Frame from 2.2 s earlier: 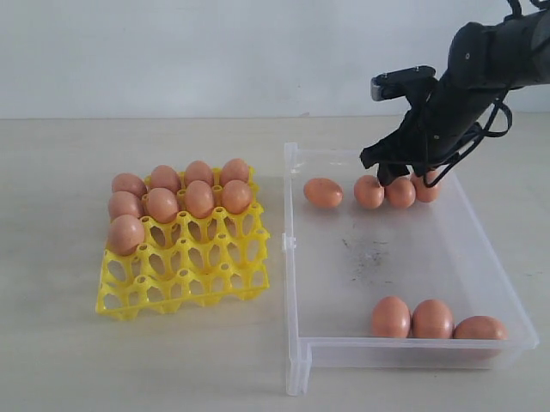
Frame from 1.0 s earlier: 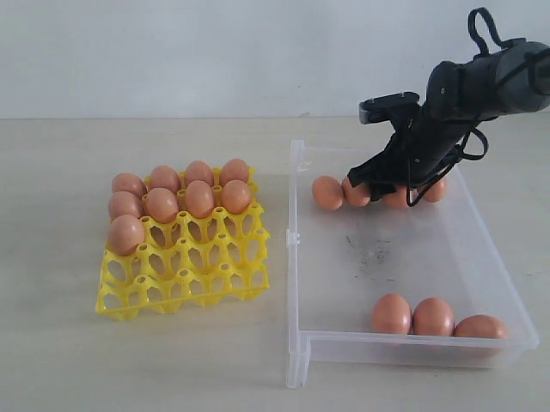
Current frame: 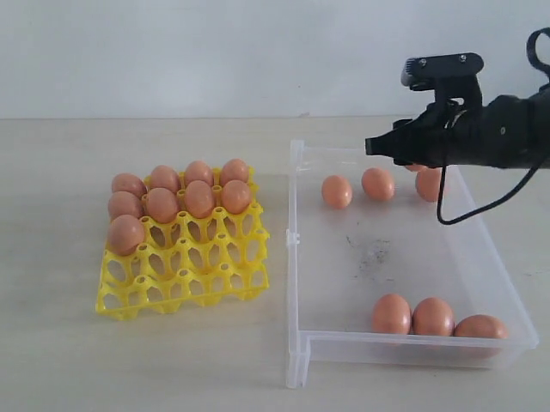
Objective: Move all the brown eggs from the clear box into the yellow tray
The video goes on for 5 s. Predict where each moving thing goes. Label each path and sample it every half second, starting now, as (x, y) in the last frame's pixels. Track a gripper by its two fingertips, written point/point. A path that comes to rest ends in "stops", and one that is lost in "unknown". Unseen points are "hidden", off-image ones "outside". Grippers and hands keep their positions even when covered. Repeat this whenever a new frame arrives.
brown egg: (414, 157) (281, 161) (170, 171) (147, 201) (149, 205) (148, 209) (150, 214) (153, 223) (156, 232) stops
brown egg: (337, 191) hidden hidden hidden hidden hidden hidden hidden hidden (374, 189) (374, 189)
brown egg: (378, 185) hidden hidden (405, 190) stops
robot's right gripper: (388, 142)/(417, 138) (259, 97)/(285, 85) (121, 183)/(141, 159) (126, 209)/(146, 191) (127, 206)/(148, 189) (125, 210)/(145, 192) (128, 215)/(148, 196) (119, 227)/(144, 205) (114, 182)/(143, 161) (226, 75)/(226, 75) (458, 102)/(458, 102)

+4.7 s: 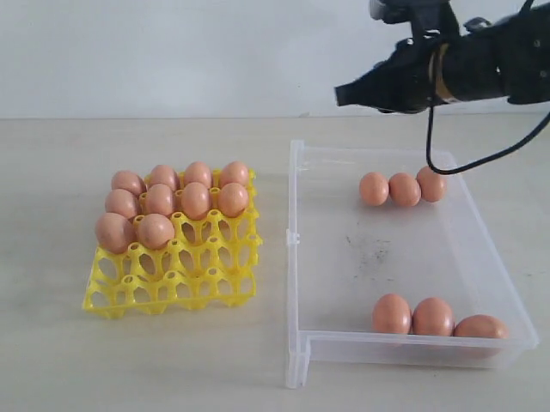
brown egg: (374, 189) (374, 189) (374, 189) (373, 190) (373, 191) (376, 192) (376, 191) (399, 144) (284, 104) (210, 147) (161, 199)
brown egg: (405, 190) (405, 190) (405, 190) (406, 191) (411, 194) (418, 197) stops
robot's right gripper: (363, 90)/(363, 90) (411, 125)/(411, 125) (352, 174)/(382, 169) (350, 178)/(384, 173) (349, 193)/(382, 188) (352, 200)/(382, 192) (355, 197)/(380, 190) (374, 137)/(404, 130) (261, 96)/(289, 80) (175, 176)/(192, 156) (138, 209)/(155, 186)

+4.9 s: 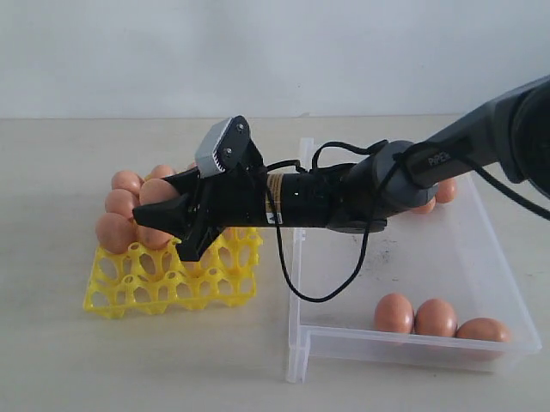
brown egg: (158, 197) (170, 207) (175, 206) (182, 212) (191, 223) (194, 227) stops
brown egg: (417, 196) (417, 196) (417, 196) (417, 196) (417, 196) (417, 196) (417, 196) (417, 196) (417, 198) (417, 200) (397, 161)
robot's right gripper: (138, 214)/(155, 190) (150, 220)/(168, 199) (159, 215)/(178, 197) (156, 217)/(179, 196) (211, 134)/(212, 134) (427, 81)/(427, 81) (424, 185)/(424, 185) (394, 173)/(427, 164) (395, 183)/(426, 174) (392, 210)/(421, 201) (376, 183)/(402, 177)

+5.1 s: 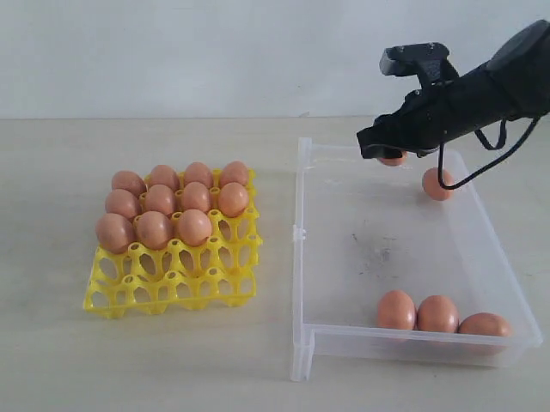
brown egg: (392, 151) (258, 153) hidden hidden hidden (253, 160) (230, 155) (188, 176) (208, 194) (221, 204) (223, 207)
robot's right gripper: (364, 152)/(389, 146) (239, 167)/(257, 148) (256, 162)/(278, 138) (461, 65)/(496, 37) (264, 108)/(293, 93) (296, 148)/(322, 129) (245, 118)/(273, 102) (167, 186)/(188, 164) (194, 204)/(211, 187) (203, 215)/(221, 197) (206, 216)/(223, 198)

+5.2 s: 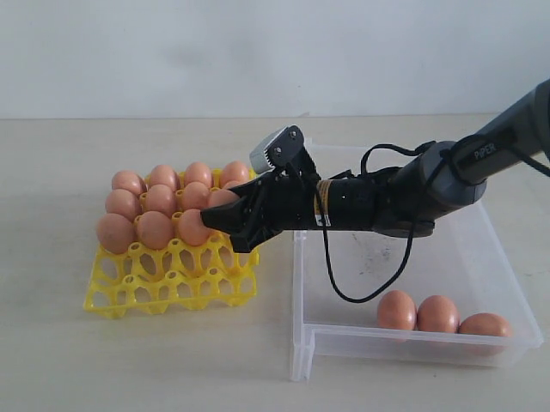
brown egg: (223, 207) (235, 223) stops
brown egg: hidden (437, 184) (437, 184) (437, 184) (436, 184) (428, 186) (416, 190) (417, 190) (418, 190) (416, 147) (315, 97)
robot's right gripper: (205, 216)/(224, 197) (212, 172)/(233, 153) (384, 67)/(384, 67) (424, 152)/(424, 152) (408, 174)/(445, 165) (405, 191)/(439, 181) (389, 195)/(422, 184) (393, 200)/(420, 181) (402, 202)/(423, 188) (371, 156)/(398, 148) (315, 93)/(348, 79)

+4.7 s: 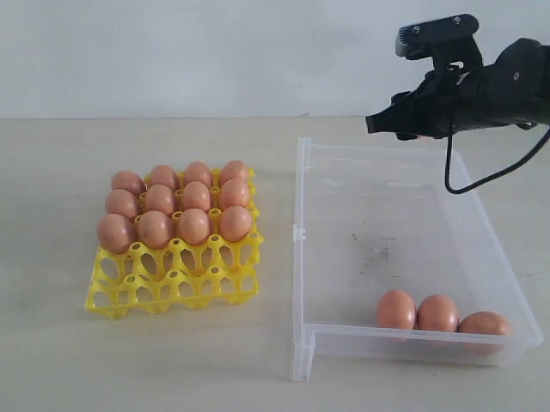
brown egg: (416, 125) (247, 78) (127, 171) (111, 233) (108, 249) (105, 254) (103, 257) (109, 263) stops
robot's right gripper: (386, 119)/(417, 111) (220, 90)/(253, 71) (90, 196)/(115, 167) (94, 257)/(112, 230) (92, 269)/(109, 242) (80, 277)/(97, 248) (85, 275)/(102, 246) (63, 235)/(92, 200) (136, 82)/(136, 82) (439, 49)/(439, 49) (405, 253)/(407, 253)

